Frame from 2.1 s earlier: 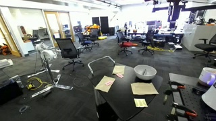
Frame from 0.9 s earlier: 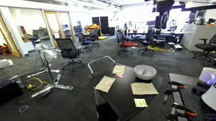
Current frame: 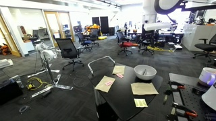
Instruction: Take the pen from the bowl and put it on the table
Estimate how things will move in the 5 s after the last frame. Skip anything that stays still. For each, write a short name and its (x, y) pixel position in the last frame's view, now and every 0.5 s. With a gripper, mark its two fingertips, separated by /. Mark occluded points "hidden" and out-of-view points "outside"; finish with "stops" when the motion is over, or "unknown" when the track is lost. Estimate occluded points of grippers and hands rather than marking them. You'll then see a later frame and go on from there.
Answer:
gripper: (151, 47)/(140, 48) (151, 56)/(139, 56) (154, 62)/(142, 62) (155, 63)/(143, 63) (155, 64)/(143, 63) (153, 65)/(142, 65) (150, 68)/(139, 67) (150, 70)/(139, 69) (150, 72)/(139, 72) (148, 74)/(138, 73) (144, 75)/(141, 75)

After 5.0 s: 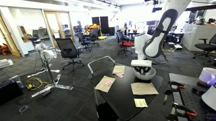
dark gray pen: (143, 73) (144, 70) (144, 66) (142, 59) (137, 59) (132, 65) (127, 76) (125, 86) (124, 93) (124, 98) (124, 98)
gripper: (144, 75)/(141, 75) (143, 74)/(142, 74) (146, 67)/(144, 67) (142, 59)/(141, 59) (136, 59)/(134, 59) (130, 65)/(129, 65) (126, 77)/(124, 77) (124, 87)/(123, 88) (123, 94)/(122, 95) (122, 96)/(120, 97) (124, 90)/(114, 93)

